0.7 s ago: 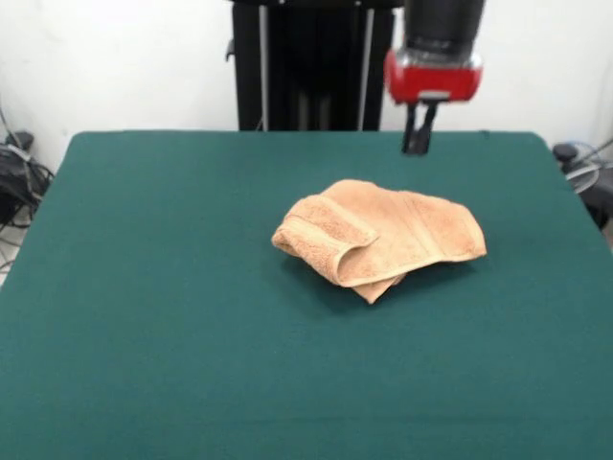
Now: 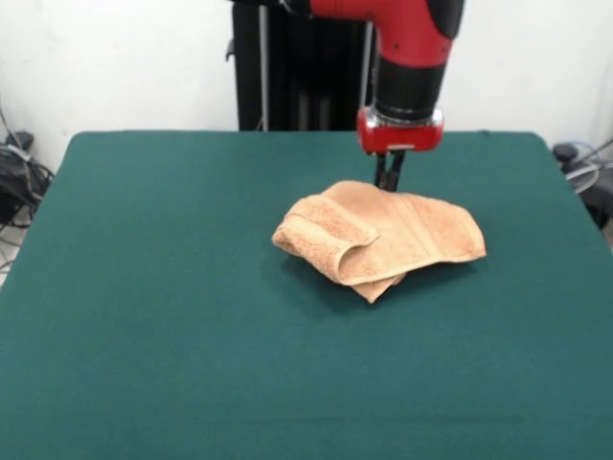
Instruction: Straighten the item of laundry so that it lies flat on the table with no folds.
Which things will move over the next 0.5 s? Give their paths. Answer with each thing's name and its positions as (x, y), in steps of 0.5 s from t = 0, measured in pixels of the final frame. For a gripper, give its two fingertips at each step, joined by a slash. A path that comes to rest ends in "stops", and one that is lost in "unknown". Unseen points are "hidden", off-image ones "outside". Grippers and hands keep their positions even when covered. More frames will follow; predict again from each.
gripper: (389, 191)/(389, 191) (387, 213)/(387, 213)

